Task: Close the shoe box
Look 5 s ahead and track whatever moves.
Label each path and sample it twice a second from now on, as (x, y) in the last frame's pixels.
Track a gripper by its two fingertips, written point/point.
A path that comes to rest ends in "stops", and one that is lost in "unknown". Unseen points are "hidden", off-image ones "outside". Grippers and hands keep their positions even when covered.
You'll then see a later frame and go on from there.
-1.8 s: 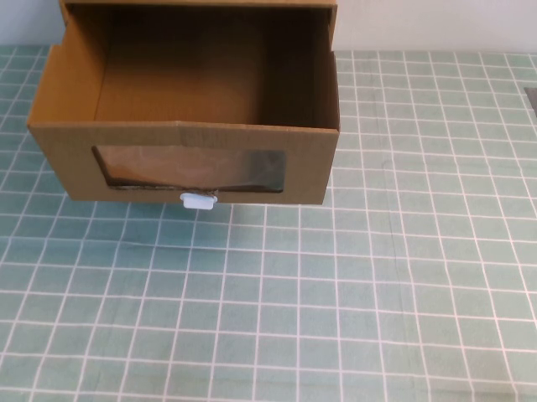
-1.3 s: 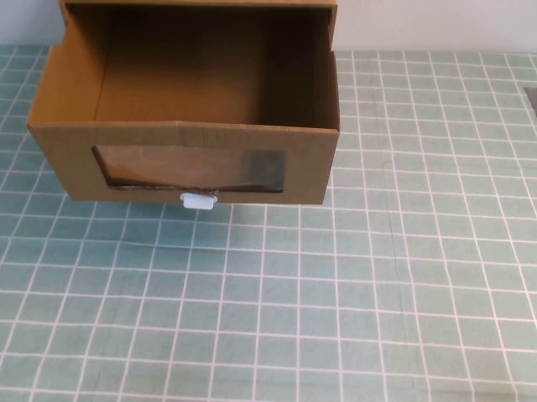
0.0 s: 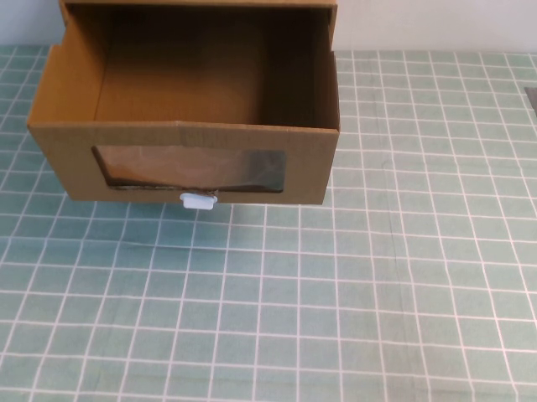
brown cardboard shoe box drawer: (186, 106) (186, 106) (186, 106) (186, 106) (186, 106) (186, 106) (186, 106) (186, 106) (187, 101) (190, 90) (196, 74)
left gripper: outside outside outside outside outside outside (133, 2)/(143, 2) (134, 2)/(144, 2) (139, 5)/(153, 5) stops
right gripper: outside outside outside outside outside (429, 161)/(433, 152) (386, 148)/(391, 140) (198, 171)/(203, 161) (171, 171)/(176, 162) (185, 126)/(190, 118) (204, 87)/(209, 80)

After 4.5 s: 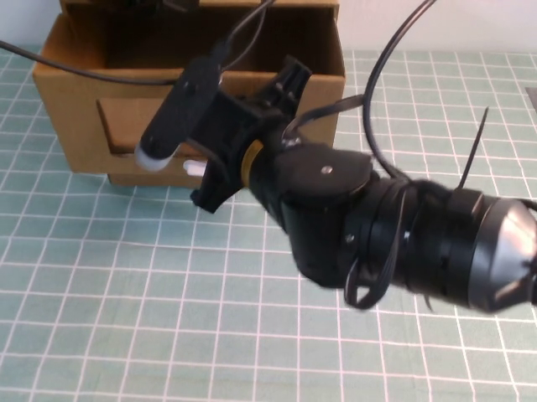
brown cardboard shoe box drawer: (190, 90) (196, 74) (196, 74) (199, 72) (201, 70) (204, 68) (204, 68) (204, 68) (203, 63) stops
left gripper: (139, 8)/(154, 8) (141, 6)/(156, 6) outside outside outside (155, 6)/(170, 6) outside outside outside outside outside
right gripper: (185, 126)/(190, 118) (204, 87)/(209, 80) (175, 103)/(180, 95) (180, 90)/(185, 82) (186, 78)/(191, 70) (192, 65)/(197, 58) (188, 56)/(193, 48) (107, 44)/(110, 35) outside outside outside

